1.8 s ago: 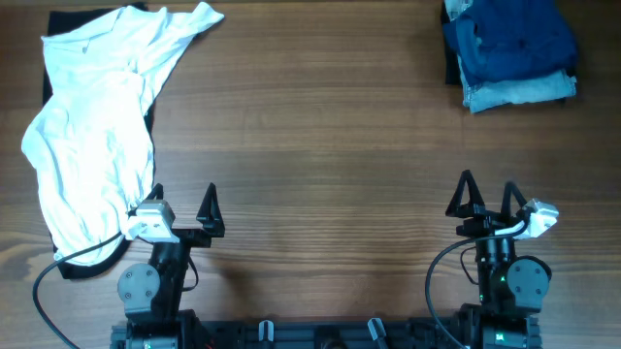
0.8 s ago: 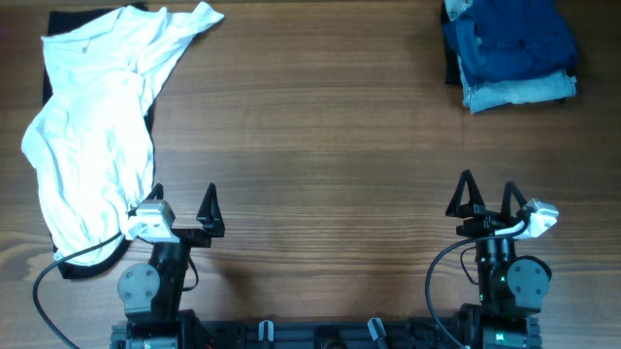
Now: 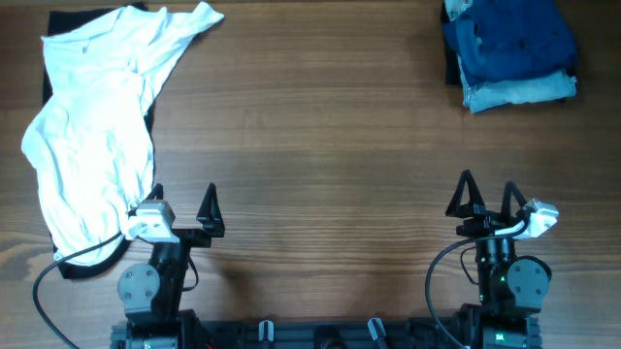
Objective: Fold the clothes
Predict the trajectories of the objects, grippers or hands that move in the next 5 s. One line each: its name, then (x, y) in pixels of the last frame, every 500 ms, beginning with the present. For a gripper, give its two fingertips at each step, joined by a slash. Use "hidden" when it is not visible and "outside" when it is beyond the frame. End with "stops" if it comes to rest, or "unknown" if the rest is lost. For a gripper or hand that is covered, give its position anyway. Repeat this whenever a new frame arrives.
robot's left gripper: (161, 186)/(210, 187) (161, 186)/(210, 187) (161, 186)/(210, 187) (161, 186)/(210, 187) (161, 186)/(210, 187) (161, 186)/(210, 187) (161, 186)/(210, 187) (154, 181)/(203, 181) (139, 162)/(191, 151) (147, 151)/(195, 134) (144, 174)/(188, 158)
robot's right gripper: (464, 172)/(504, 182) (464, 172)/(504, 182) (464, 172)/(504, 182) (464, 172)/(504, 182) (464, 172)/(504, 182) (464, 172)/(504, 182) (467, 172)/(507, 182) (461, 169)/(509, 168) (447, 108)/(491, 104) (426, 84)/(457, 96) (417, 97)/(448, 110)

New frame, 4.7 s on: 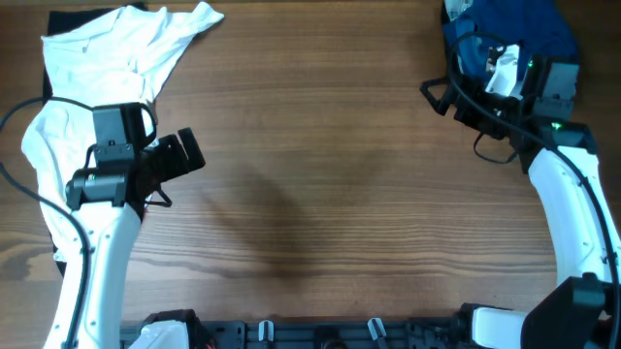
white t-shirt: (100, 126) (100, 126) (100, 126) (100, 126) (119, 117) (145, 104) (157, 99) (160, 99) stops
black garment: (95, 139) (95, 139) (95, 139) (95, 139) (113, 123) (138, 102) (151, 95) (156, 100) stops
robot's left gripper: (146, 163)/(193, 146) (132, 185)/(174, 165) (131, 183)/(165, 170) (139, 186)/(162, 178) (144, 179)/(144, 179) (174, 100)/(174, 100) (165, 78)/(173, 76) (172, 106)/(189, 101) (214, 140)/(236, 134) (196, 127)/(219, 119) (197, 142)/(219, 134)
robot's right gripper: (422, 88)/(453, 102) (407, 100)/(439, 110) stops

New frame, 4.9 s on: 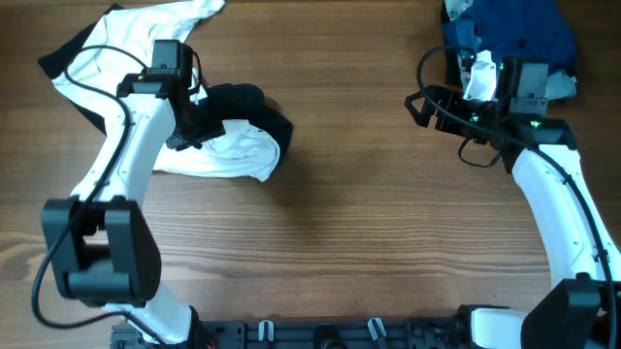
white t-shirt: (163, 99) (163, 99) (167, 102) (206, 58) (238, 76) (258, 86) (259, 89) stops
robot's left gripper: (196, 139)/(218, 131) (209, 136)/(210, 136) (186, 16)/(186, 16) outside outside outside (376, 3)/(427, 9) (291, 26)/(343, 28) (143, 123)/(185, 99) (169, 160)/(191, 145) (173, 157)/(174, 156)
robot's right gripper: (407, 102)/(443, 111) (407, 102)/(443, 111) (407, 101)/(443, 111) (404, 100)/(437, 105) (469, 102)/(509, 109) (497, 103)/(538, 118) (504, 104)/(545, 121) (503, 105)/(542, 122) (490, 106)/(525, 125) (471, 111)/(504, 129) (472, 109)/(504, 128)

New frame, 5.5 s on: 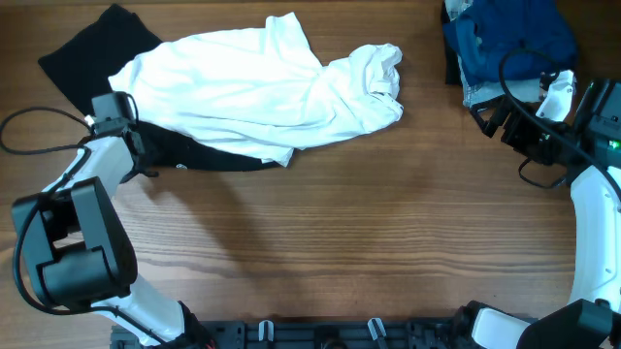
white t-shirt: (260, 93) (260, 93) (260, 93) (250, 93) (194, 117) (180, 123) (180, 123) (180, 123) (180, 123) (184, 123) (187, 125)
black garment: (159, 103) (159, 103) (159, 103) (143, 100) (88, 114) (76, 118) stops
robot's left gripper: (137, 158)/(137, 158) (148, 136)/(170, 122) (172, 153)/(190, 143) (151, 140)/(151, 139) (38, 202)/(59, 184) (6, 170)/(50, 134) (88, 134)/(125, 102) (120, 141)/(156, 112) (120, 141)/(156, 112) (121, 138)/(157, 109) (120, 135)/(156, 106)
robot's right gripper: (472, 109)/(505, 127) (472, 108)/(505, 127) (472, 108)/(505, 126) (473, 108)/(506, 126) (473, 108)/(506, 126) (400, 102)/(434, 103) (291, 135)/(319, 124) (276, 118)/(301, 108) (286, 114)/(287, 114) (341, 92)/(341, 92) (407, 55)/(428, 56)

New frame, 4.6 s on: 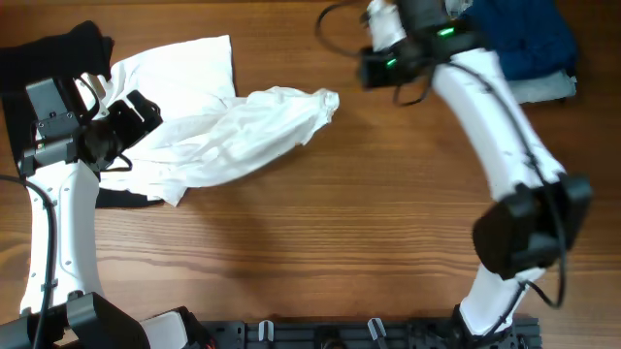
white t-shirt: (184, 123) (188, 125) (189, 126) (189, 126) (191, 127) (228, 114) (276, 101) (313, 94) (331, 92) (336, 92) (338, 93)
robot's left gripper: (121, 137)/(157, 108) (119, 132)/(154, 104) (112, 135)/(148, 105) (114, 138)/(149, 108) (114, 139)/(149, 109) (117, 137)/(157, 113) (157, 126)/(201, 116) (157, 127)/(202, 117) (159, 121)/(202, 111) (160, 115)/(201, 105) (127, 126)/(165, 107)
robot's right gripper: (366, 66)/(366, 66) (379, 62)/(411, 62) (319, 112)/(346, 108) (315, 111)/(339, 107) (325, 114)/(325, 114) (389, 63)/(389, 63) (449, 27)/(450, 27) (486, 16)/(486, 16) (511, 22)/(512, 22) (486, 41)/(525, 57) (345, 135)/(382, 139)

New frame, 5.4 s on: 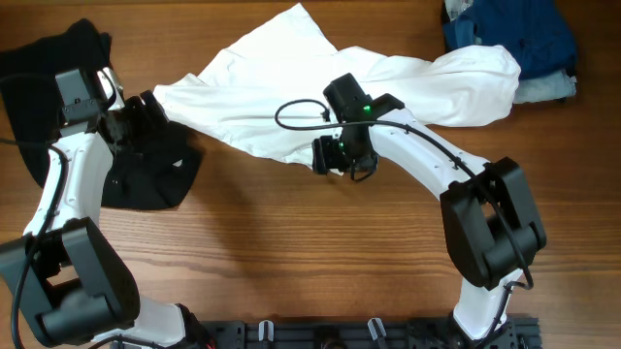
black garment: (87, 122) (87, 122) (87, 122) (78, 126) (71, 130) stops
robot's left gripper: (124, 129)/(161, 109) (134, 129)/(173, 110) (143, 156)/(180, 137) (160, 172)/(172, 166) (98, 221)/(125, 186) (78, 123)/(119, 90) (149, 125)/(169, 102) (155, 131)/(169, 112) (162, 132)/(162, 132) (102, 68)/(102, 68) (170, 138)/(203, 123)
robot's right gripper: (314, 168)/(342, 167) (324, 168)/(350, 168) (338, 167)/(339, 167) (344, 163)/(344, 163) (342, 161)/(344, 161) (341, 161)/(344, 161) (339, 160)/(345, 161) (338, 160)/(345, 161) (345, 164)/(345, 164) (411, 137)/(411, 137) (407, 133)/(414, 133)

